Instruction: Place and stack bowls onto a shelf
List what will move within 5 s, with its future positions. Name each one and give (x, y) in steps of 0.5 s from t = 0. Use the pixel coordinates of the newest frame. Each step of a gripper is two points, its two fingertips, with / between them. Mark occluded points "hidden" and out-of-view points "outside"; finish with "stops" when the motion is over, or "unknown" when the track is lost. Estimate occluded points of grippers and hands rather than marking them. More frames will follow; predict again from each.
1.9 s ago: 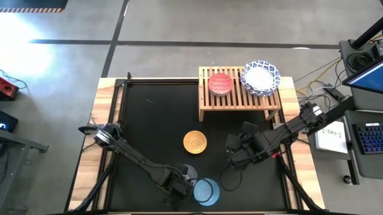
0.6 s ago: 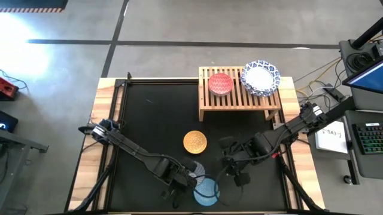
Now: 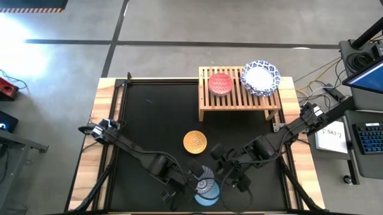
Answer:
gray striped bowl: (202, 179) (208, 182) (211, 186) (211, 186) (211, 185) (211, 180) (211, 173) (211, 169) (211, 163) (211, 158) (220, 135)
left gripper: (199, 180)/(194, 183) (202, 182)/(197, 186) (202, 185)/(198, 189) (202, 186)/(198, 189) (203, 184)/(198, 189) (203, 182)/(199, 188) (205, 179)/(198, 188) (205, 176)/(197, 189) (204, 175)/(196, 188) (203, 173)/(195, 187) (203, 168)/(194, 183)
right gripper: (216, 165)/(225, 179) (215, 173)/(225, 185) (215, 178)/(226, 188) (216, 179)/(227, 188) (217, 178)/(226, 186) (217, 176)/(224, 182) (217, 171)/(223, 176) (217, 168)/(223, 172) (217, 163)/(222, 168) (216, 159)/(221, 164) (223, 138)/(228, 143)

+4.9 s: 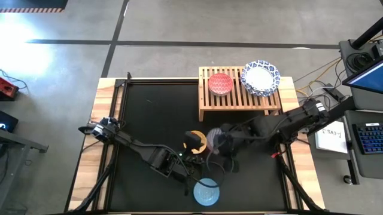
gray striped bowl: (218, 141) (227, 93) (226, 78) (222, 79) (220, 81) stops
left gripper: (203, 170)/(194, 185) (201, 160)/(194, 175) (201, 157)/(193, 173) (200, 158)/(193, 173) (199, 157)/(192, 172) (199, 160)/(191, 175) (198, 173)/(189, 186) (199, 187)/(189, 198) (201, 192)/(192, 201) (200, 191)/(192, 199) (199, 190)/(192, 196)
right gripper: (222, 144)/(227, 149) (229, 98)/(234, 103) (227, 84)/(231, 89) (223, 84)/(227, 89) (221, 84)/(227, 93) (221, 100)/(227, 112) (225, 124)/(230, 137) (228, 143)/(234, 156) (228, 148)/(235, 161) stops

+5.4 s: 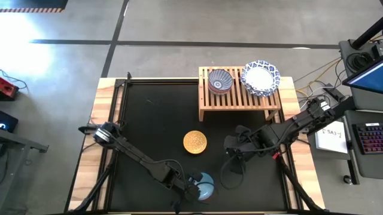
light blue bowl: (201, 186) (204, 183) (206, 184) (210, 182) (214, 179) (218, 176) (219, 176) (220, 174) (220, 172) (220, 160) (224, 127)
left gripper: (198, 189)/(193, 194) (199, 186)/(194, 191) (200, 186)/(195, 190) (203, 184)/(198, 188) (207, 181)/(202, 185) (210, 177)/(206, 182) (211, 177)/(206, 182) (212, 173)/(206, 179) (214, 165)/(205, 175) (213, 158)/(204, 172) (211, 157)/(201, 170)
right gripper: (228, 150)/(235, 163) (225, 152)/(232, 166) (223, 160)/(231, 173) (222, 164)/(231, 176) (222, 167)/(232, 178) (223, 170)/(233, 180) (224, 172)/(232, 179) (226, 172)/(231, 177) (227, 170)/(232, 175) (226, 160)/(230, 165) (228, 131)/(233, 135)

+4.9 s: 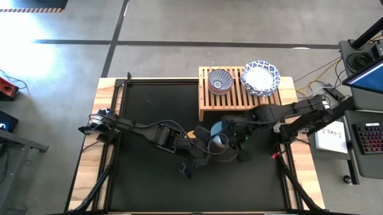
light blue bowl: (223, 134) (225, 98) (225, 78) (223, 73) (221, 74) (221, 76) stops
left gripper: (212, 156)/(202, 170) (208, 158)/(199, 171) (206, 159)/(197, 172) (205, 159)/(195, 173) (205, 159)/(195, 173) (205, 159)/(195, 173) (205, 159)/(195, 173) (205, 159)/(195, 173) (204, 157)/(195, 170) (201, 151)/(193, 164) (198, 145)/(192, 158)
right gripper: (228, 137)/(233, 142) (228, 103)/(233, 108) (227, 84)/(232, 88) (226, 78)/(231, 83) (224, 79)/(229, 84) (224, 81)/(229, 85) (224, 80)/(229, 87) (223, 78)/(230, 89) (225, 83)/(232, 96) (228, 102)/(233, 115) (230, 121)/(235, 135)

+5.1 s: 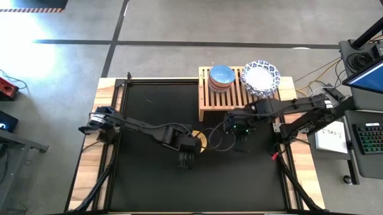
yellow patterned bowl: (195, 142) (195, 142) (194, 142) (195, 144) (206, 155) (215, 167) (217, 168) (219, 169) stops
left gripper: (197, 144)/(192, 156) (195, 145)/(190, 157) (192, 147)/(189, 155) (194, 149)/(191, 154) (202, 158)/(199, 163) (210, 170)/(206, 174) (211, 171)/(207, 175) (211, 170)/(208, 174) (212, 170)/(208, 174) (212, 169)/(209, 175) (215, 166)/(207, 178)
right gripper: (230, 125)/(235, 139) (229, 131)/(234, 145) (229, 133)/(234, 147) (229, 134)/(234, 148) (227, 144)/(234, 157) (223, 159)/(231, 171) (221, 164)/(231, 174) (224, 165)/(232, 174) (226, 167)/(233, 174) stops

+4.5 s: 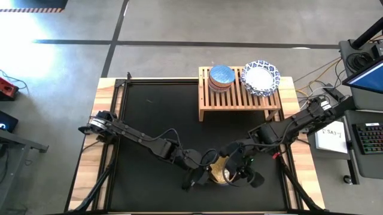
yellow patterned bowl: (222, 170) (222, 169) (225, 160) (231, 134) (228, 102) (227, 76) (229, 67) (227, 70) (224, 73) stops
left gripper: (212, 169)/(209, 175) (215, 166)/(207, 178) (214, 164)/(206, 178) (210, 160)/(203, 174) (206, 155)/(199, 169) (206, 151)/(200, 166) (206, 149)/(200, 164) (206, 149)/(200, 164) (206, 149)/(200, 164) (206, 148)/(200, 163) (201, 144)/(195, 159)
right gripper: (228, 168)/(233, 173) (228, 168)/(233, 173) (231, 159)/(237, 164) (235, 136)/(240, 141) (232, 107)/(238, 111) (231, 81)/(236, 86) (232, 73)/(237, 78) (230, 75)/(235, 80) (227, 77)/(233, 83) (226, 76)/(232, 85) (225, 76)/(232, 88)

